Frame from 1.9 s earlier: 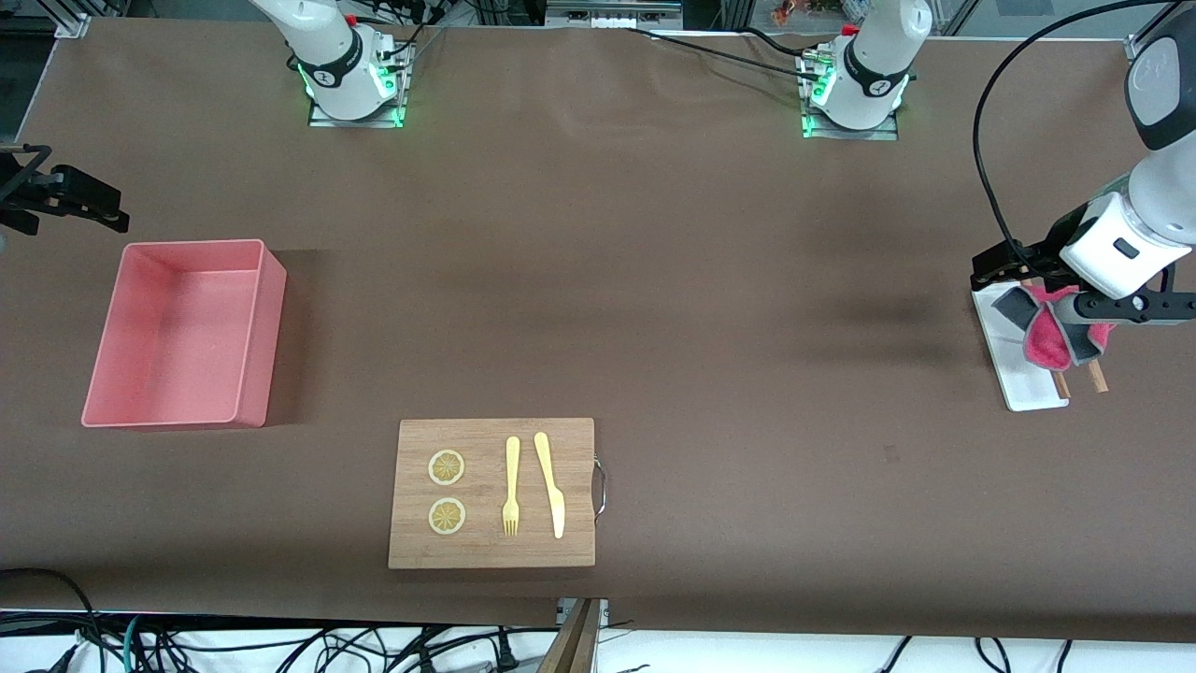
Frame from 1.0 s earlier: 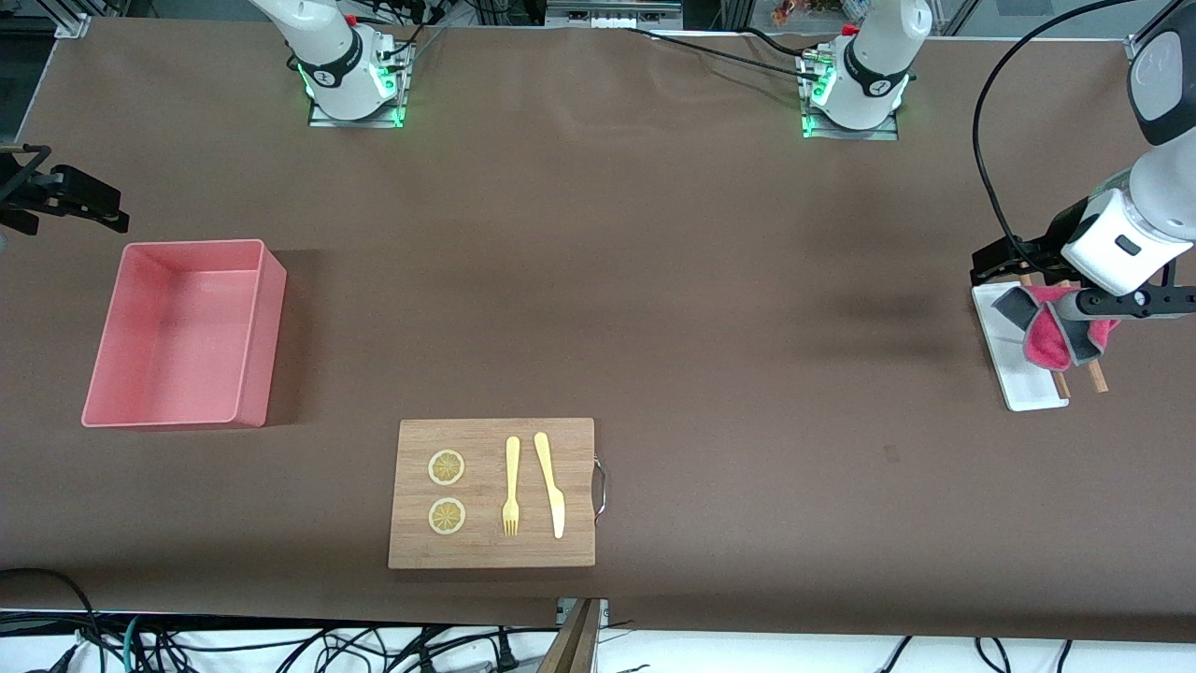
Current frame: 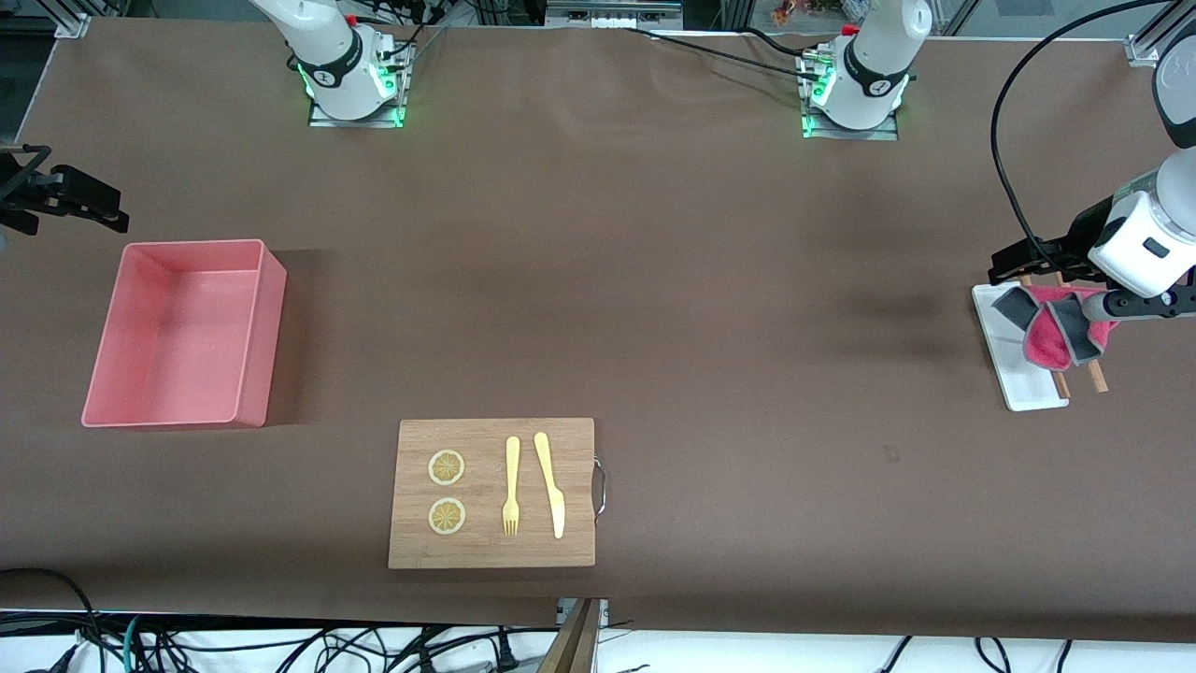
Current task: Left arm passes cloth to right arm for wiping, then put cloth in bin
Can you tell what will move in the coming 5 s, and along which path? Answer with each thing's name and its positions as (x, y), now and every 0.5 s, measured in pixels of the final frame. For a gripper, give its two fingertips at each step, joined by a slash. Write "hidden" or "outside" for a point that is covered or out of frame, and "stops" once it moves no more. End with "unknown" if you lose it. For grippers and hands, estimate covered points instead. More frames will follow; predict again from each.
pink and grey cloth: (1058, 325) (1058, 325) (1058, 325) (1058, 325) (1059, 325) (1034, 362) (860, 399) (635, 398) (541, 388) (502, 365) (484, 353)
robot's left gripper: (994, 278)/(1061, 274) (1039, 310)/(1098, 306) (1065, 329)/(1126, 328) (1078, 326)/(1112, 327) (1098, 329)/(1099, 329) (1093, 350)/(1095, 351) (895, 377)/(897, 378) (635, 389)/(637, 389) (531, 363)/(533, 363) (470, 325)/(471, 325) (464, 318)/(465, 317)
robot's right gripper: (38, 227)/(122, 225) (39, 227)/(122, 226) (39, 228)/(123, 226) (40, 228)/(123, 226) (47, 238)/(129, 237) (53, 249)/(133, 247) (130, 280)/(200, 283) (260, 315)/(315, 335) (329, 353)/(374, 382) (380, 376)/(414, 412) (415, 368)/(444, 408)

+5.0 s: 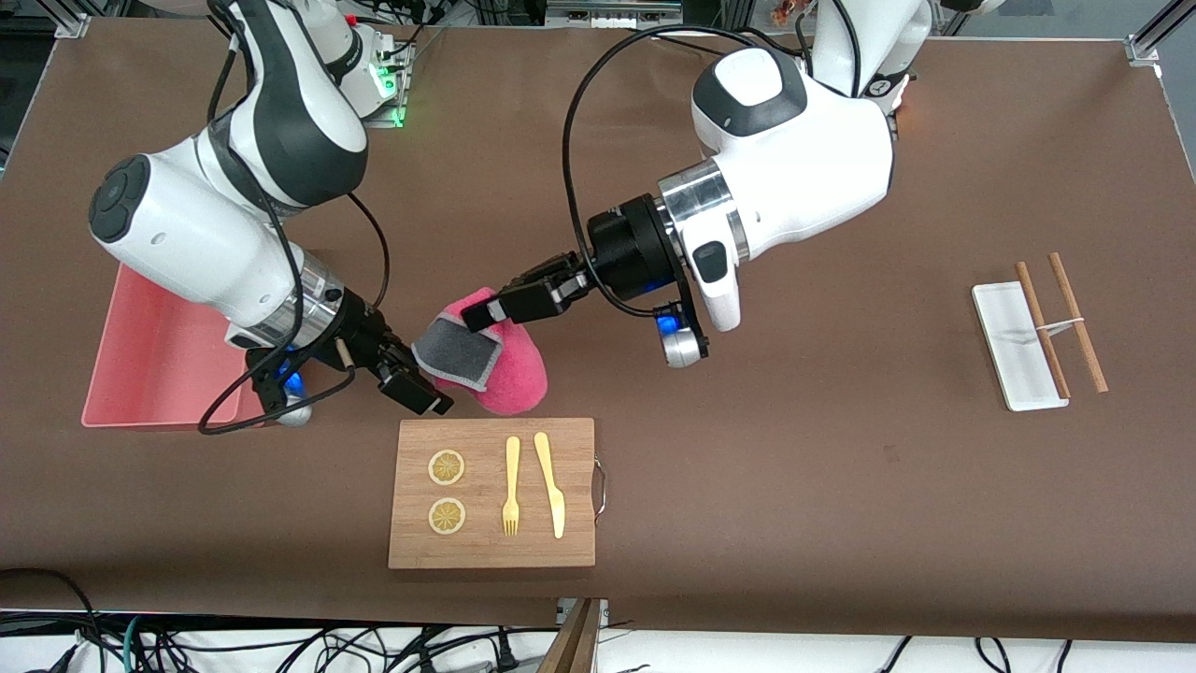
pink and grey cloth: (484, 353) (480, 346) (487, 349) (489, 348) (490, 346) (491, 357) (493, 370) (506, 366) (529, 348) (537, 334) (463, 340)
robot's left gripper: (465, 318)/(465, 318) (470, 323)/(471, 322) (470, 323)/(471, 323) (470, 323)/(471, 323) (470, 324)/(471, 323) (471, 333)/(479, 319) (533, 371)/(538, 335) (637, 417)/(636, 374) (664, 380)/(684, 351) (837, 314)/(882, 301) (907, 274)/(971, 263)
robot's right gripper: (416, 367)/(444, 408) (421, 348)/(449, 390) (434, 336)/(455, 373) (455, 351)/(457, 353) (457, 351)/(458, 352) (456, 351)/(457, 352) (457, 353)/(457, 354) (446, 349)/(446, 350) (512, 321)/(513, 322) (526, 318)/(527, 318) (414, 340)/(415, 340)

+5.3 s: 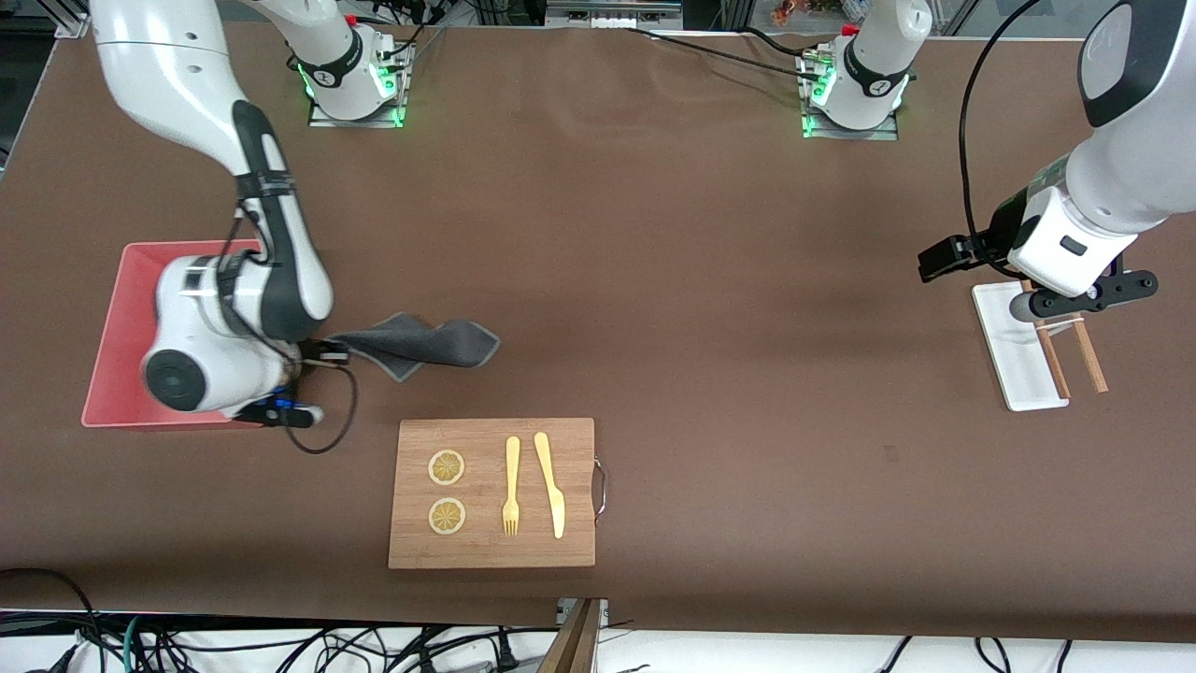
pink and grey cloth: (419, 344) (369, 347) hidden hidden (620, 333) (585, 335) (496, 336) (379, 332) (260, 297) (158, 233) (117, 294)
robot's left gripper: (925, 274)/(991, 260) (965, 248)/(1033, 236) (981, 202)/(1051, 190) (974, 209)/(1046, 203) (972, 207)/(1044, 203) (974, 222)/(1045, 220) stops
robot's right gripper: (331, 345)/(332, 345) (245, 340)/(246, 340) (366, 341)/(367, 341) (491, 339)/(492, 339) (581, 323)/(582, 324) (544, 324)/(545, 325) (408, 330)/(409, 330) (310, 327)/(311, 327) (192, 250)/(194, 250) (36, 203)/(37, 202) (53, 265)/(54, 265)

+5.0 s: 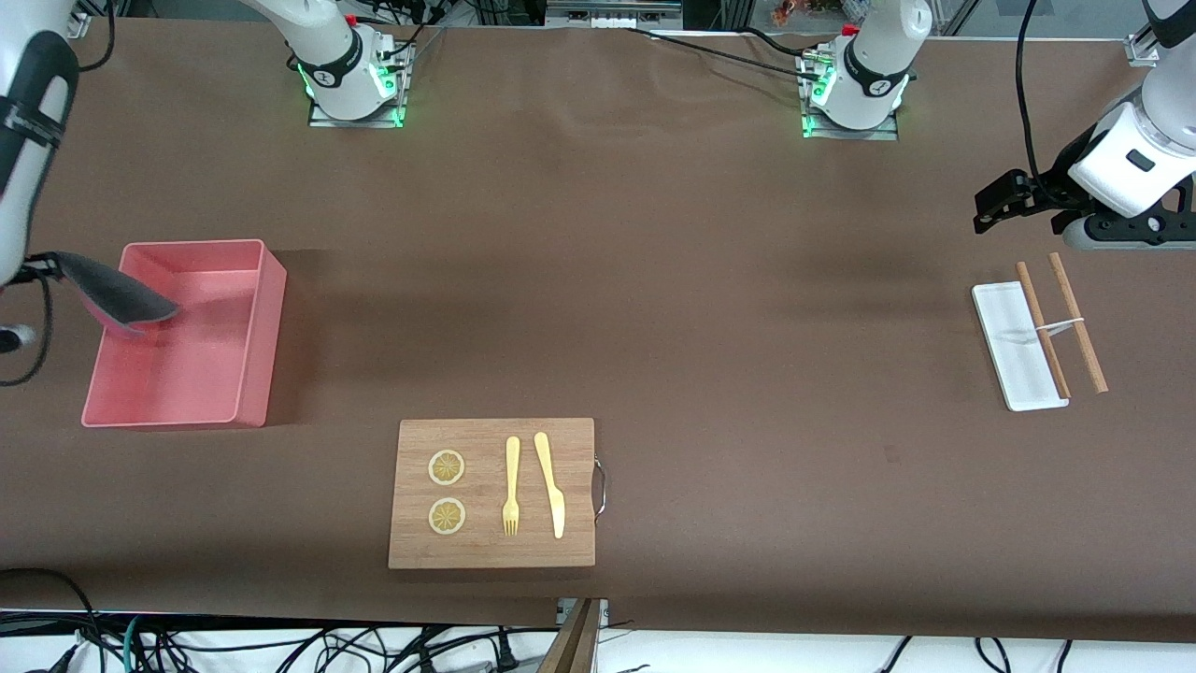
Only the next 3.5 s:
pink and grey cloth: (116, 295) (196, 322) (208, 329) stops
robot's right gripper: (55, 266)/(56, 266) (137, 308)/(138, 307) (150, 321)/(173, 318) (87, 301)/(145, 291) (64, 264)/(132, 255) (119, 210)/(196, 200) (45, 203)/(130, 198) (50, 185)/(134, 180)

